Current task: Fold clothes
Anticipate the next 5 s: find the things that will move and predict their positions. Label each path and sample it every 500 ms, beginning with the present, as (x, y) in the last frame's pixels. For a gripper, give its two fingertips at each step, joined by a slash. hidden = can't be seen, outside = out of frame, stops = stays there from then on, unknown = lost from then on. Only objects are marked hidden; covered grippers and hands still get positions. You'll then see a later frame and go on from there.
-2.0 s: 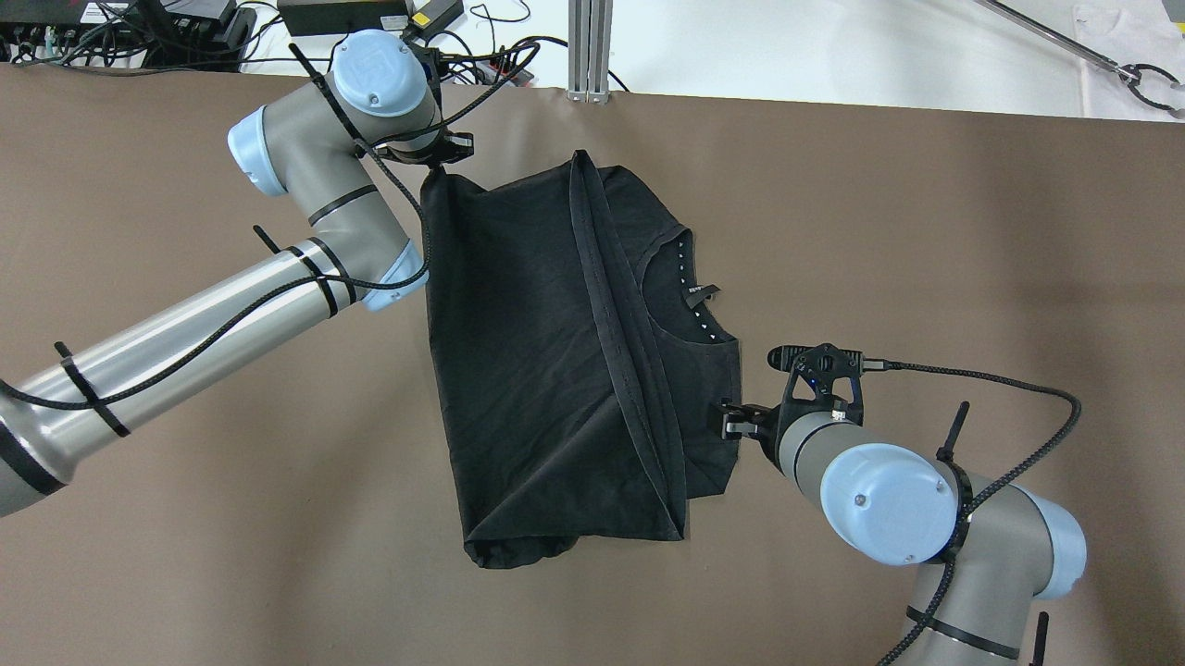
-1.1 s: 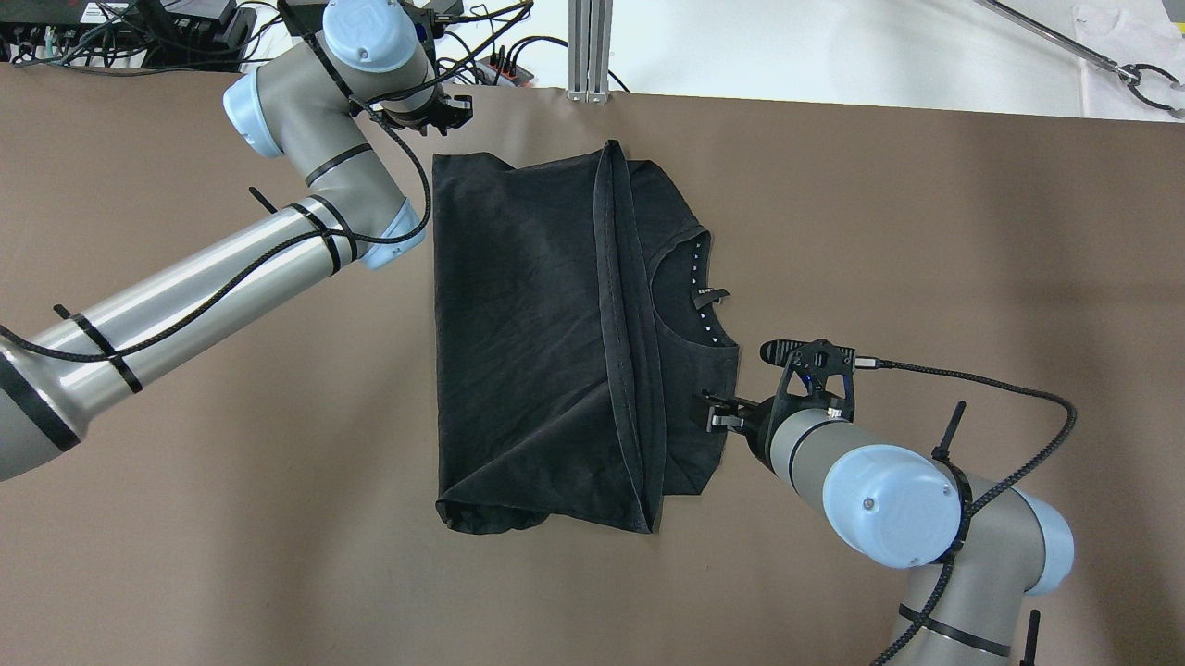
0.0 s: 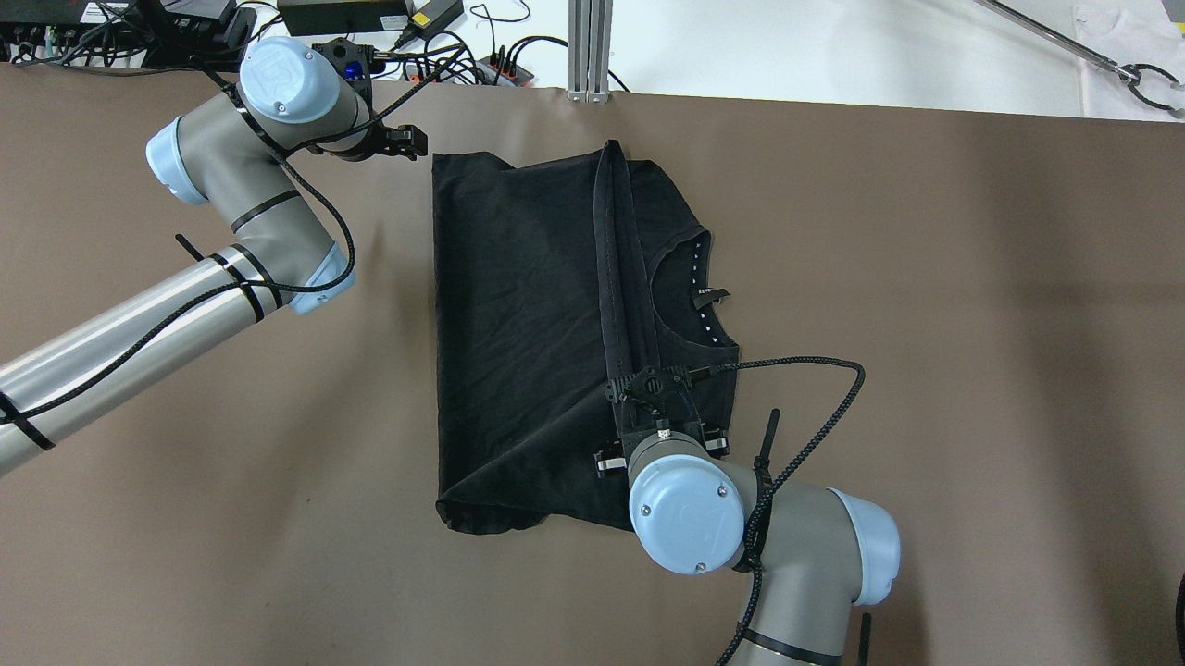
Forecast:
black T-shirt: (567, 339) (567, 339) (567, 339) (567, 339) (567, 339) (567, 339) (567, 339) (567, 339) (576, 343) (590, 349) (596, 352)
robot's right gripper: (628, 444)/(677, 435) (617, 441)/(666, 438) (596, 436)/(664, 437) (582, 429)/(648, 441) (605, 445)/(673, 441) (610, 452)/(651, 444) (618, 453)/(643, 448) (638, 455)/(638, 455) (673, 447)/(674, 447) (717, 435)/(717, 435) (722, 423)/(737, 418)

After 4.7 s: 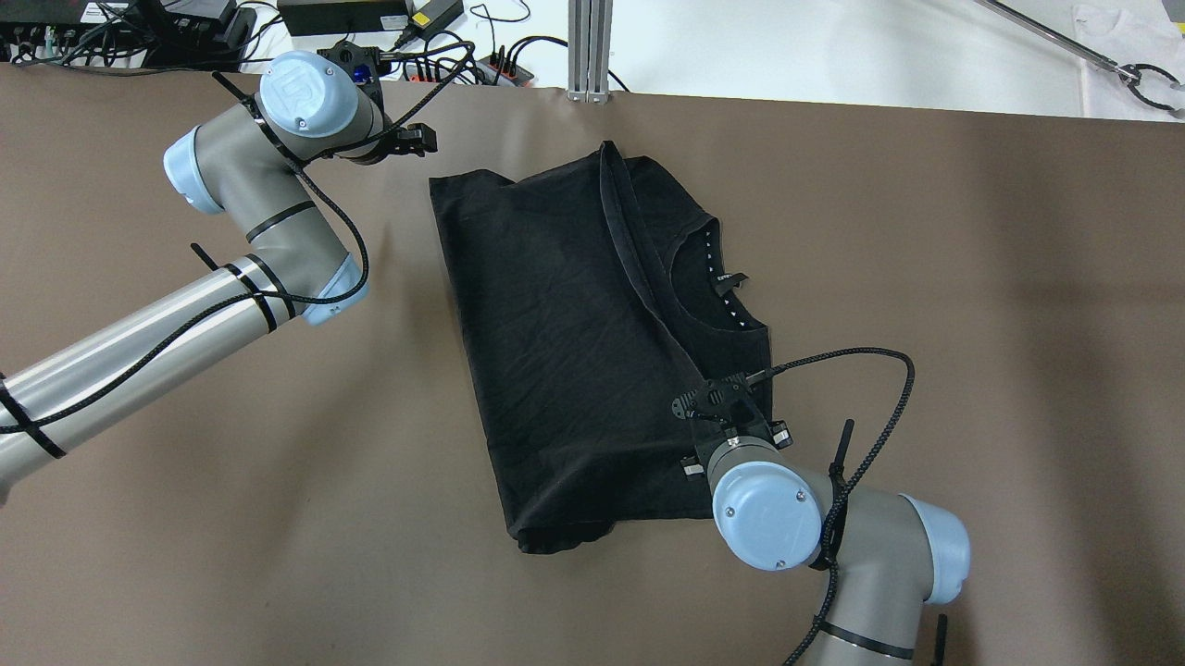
robot's right gripper: (727, 437)/(728, 436) (694, 406)/(731, 392) (656, 367)/(715, 348) (686, 335)/(743, 313) (723, 306)/(779, 282) (660, 267)/(718, 249) (649, 260)/(707, 242) (621, 245)/(679, 233) (606, 242)/(663, 233) (644, 226)/(700, 213) (698, 210)/(754, 195)

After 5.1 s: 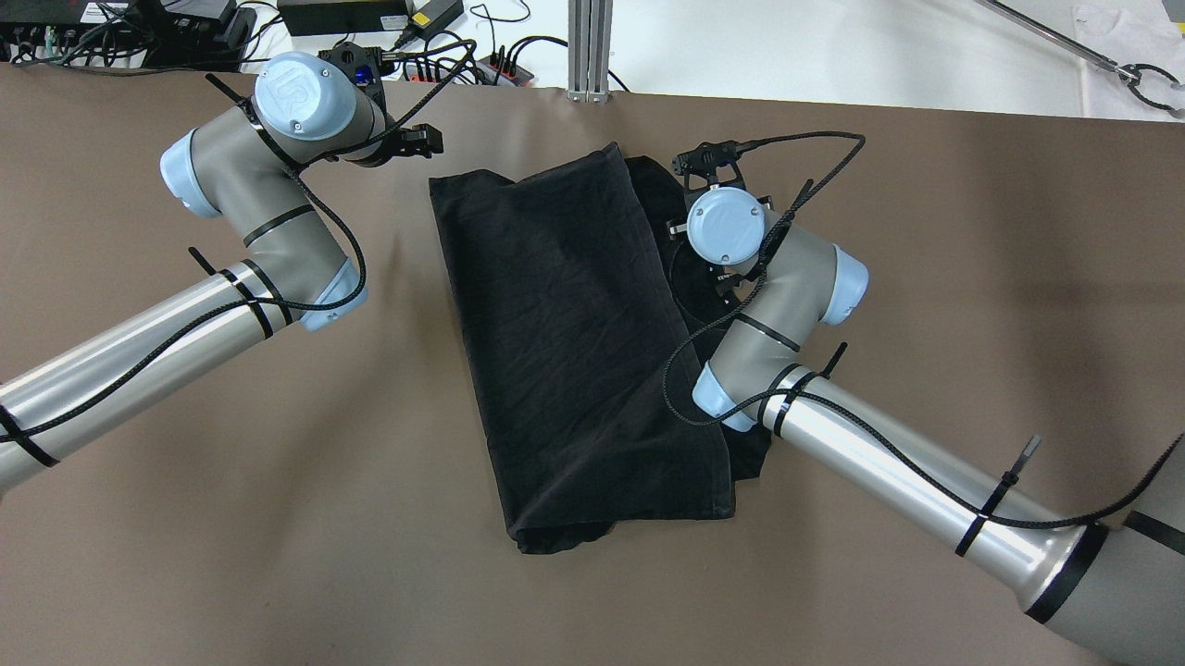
robot's left gripper: (360, 154)/(422, 149) (360, 153)/(423, 149) (356, 150)/(419, 145) (348, 152)/(410, 147) (342, 155)/(404, 150) stops
robot's right gripper: (700, 206)/(755, 191) (751, 222)/(809, 198) (773, 248)/(836, 236) (772, 255)/(826, 271) (736, 267)/(778, 302) (727, 270)/(769, 311) (733, 338)/(772, 371) (745, 411)/(783, 437) (727, 459)/(766, 480) (725, 470)/(758, 488) (718, 469)/(734, 477)

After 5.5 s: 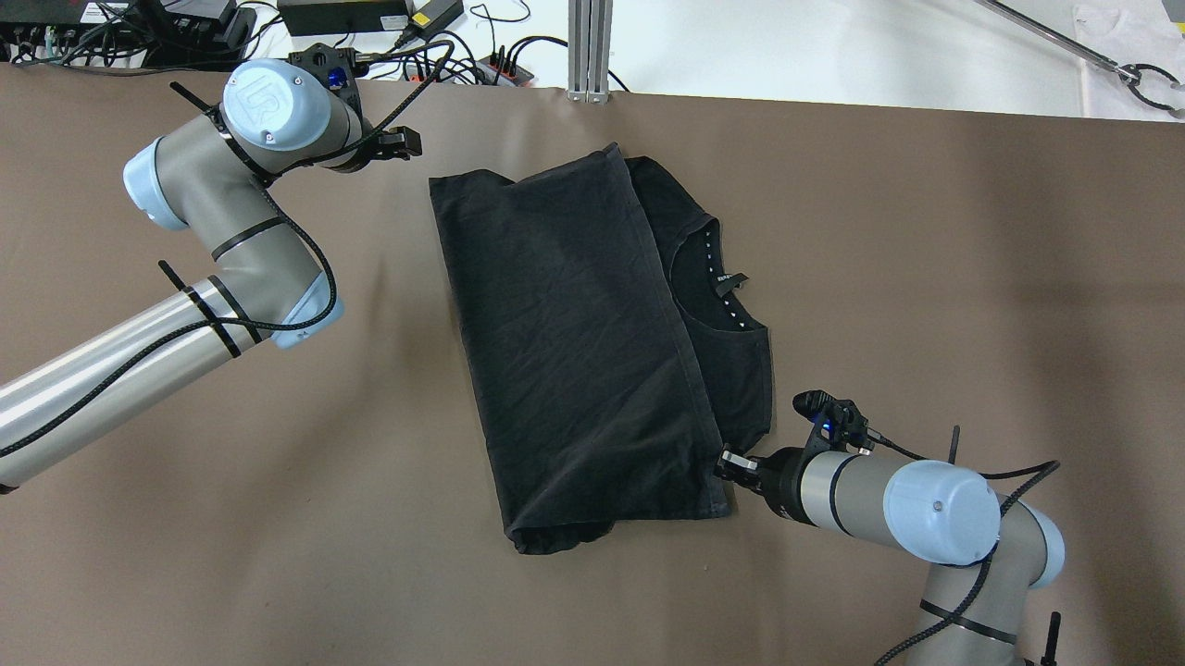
black T-shirt: (596, 352) (596, 381) (596, 407) (596, 411) (596, 411) (596, 411) (596, 411) (597, 416) (598, 404) (598, 370) (599, 351)
robot's left gripper: (336, 165)/(401, 157) (353, 247)/(416, 230) (410, 412)/(472, 385) (419, 525)/(478, 499) (428, 573)/(470, 553) (431, 592)/(466, 575) (444, 589)/(456, 582) (450, 588)/(451, 587) (443, 575)/(445, 574) (455, 428)/(457, 427) (479, 285)/(480, 284)
robot's right gripper: (720, 473)/(721, 474) (694, 542)/(695, 543) (683, 574)/(684, 575) (684, 574)/(685, 574) (684, 571)/(685, 571) (683, 570)/(684, 571) (682, 572)/(683, 573) (682, 574)/(683, 574) (678, 567)/(679, 567) (682, 427)/(683, 428) (661, 295)/(662, 296)

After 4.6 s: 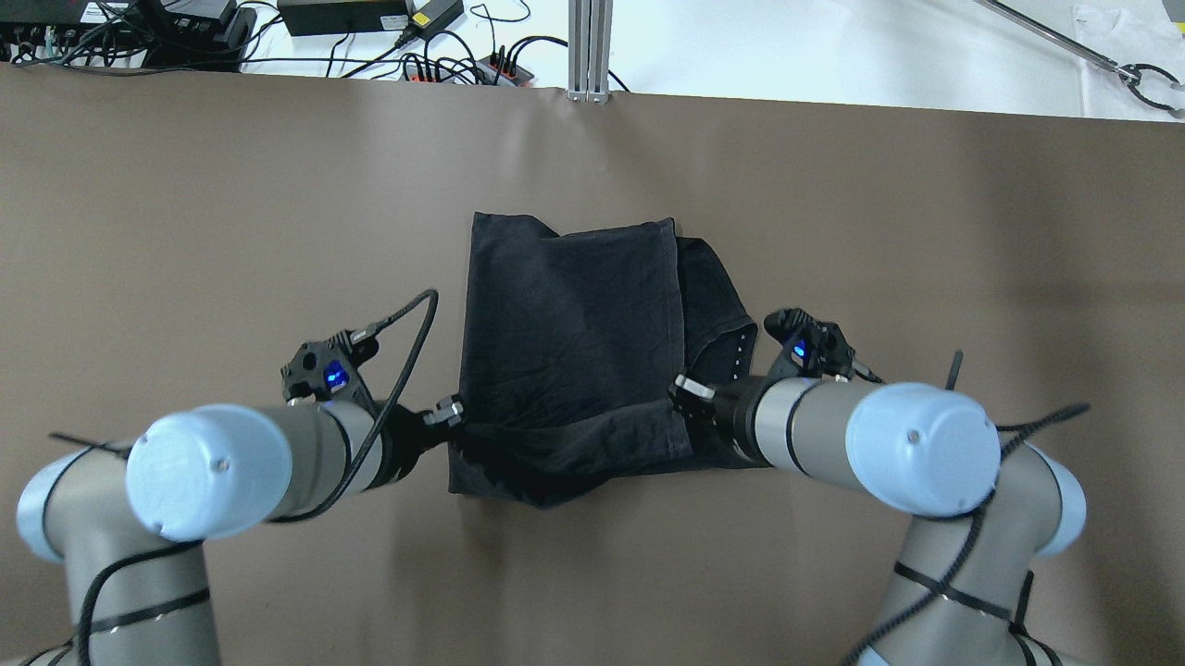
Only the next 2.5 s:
black T-shirt: (598, 364) (599, 348) (602, 319) (605, 290) stops
robot's left gripper: (461, 395)/(462, 395) (482, 266)/(483, 266) (462, 191)/(467, 188) (432, 181)/(475, 158) (393, 155)/(452, 140) (214, 105)/(281, 125)
robot's right gripper: (679, 396)/(680, 397) (660, 279)/(661, 280) (679, 213)/(681, 214) (682, 183)/(720, 194) (711, 183)/(768, 182) (856, 172)/(913, 150)

